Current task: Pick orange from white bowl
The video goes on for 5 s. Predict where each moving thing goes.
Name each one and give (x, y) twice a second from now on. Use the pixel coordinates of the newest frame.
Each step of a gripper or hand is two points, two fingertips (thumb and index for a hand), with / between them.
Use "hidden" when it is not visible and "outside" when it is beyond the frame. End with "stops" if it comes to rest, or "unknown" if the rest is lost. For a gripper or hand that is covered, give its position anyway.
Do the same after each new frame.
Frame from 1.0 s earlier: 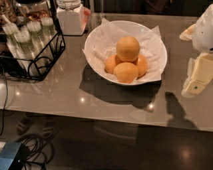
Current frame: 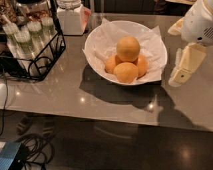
robot gripper: (173, 84)/(169, 32) (171, 83)/(168, 32) (162, 81)/(161, 32) (148, 75)/(148, 32) (143, 73)/(142, 32) (134, 71)/(131, 33) (125, 68)/(119, 34) (124, 67)/(118, 34) (124, 64)/(117, 30) (127, 61)/(120, 29) (130, 63)/(125, 33)
human hand: outside outside outside outside outside (205, 20)/(208, 24) (196, 16)/(199, 20) (200, 16)/(203, 20) (190, 14)/(191, 16) (195, 16)/(197, 18) (197, 17)/(200, 19)

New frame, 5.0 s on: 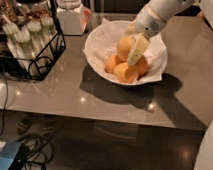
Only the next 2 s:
robot gripper: (130, 63)/(125, 33) (125, 60)/(123, 38) (124, 59)/(123, 40) (124, 59)/(124, 39) (125, 58)/(125, 37)
human hand: (197, 17)/(200, 19) (196, 15)/(198, 17) outside outside (201, 15)/(206, 15)

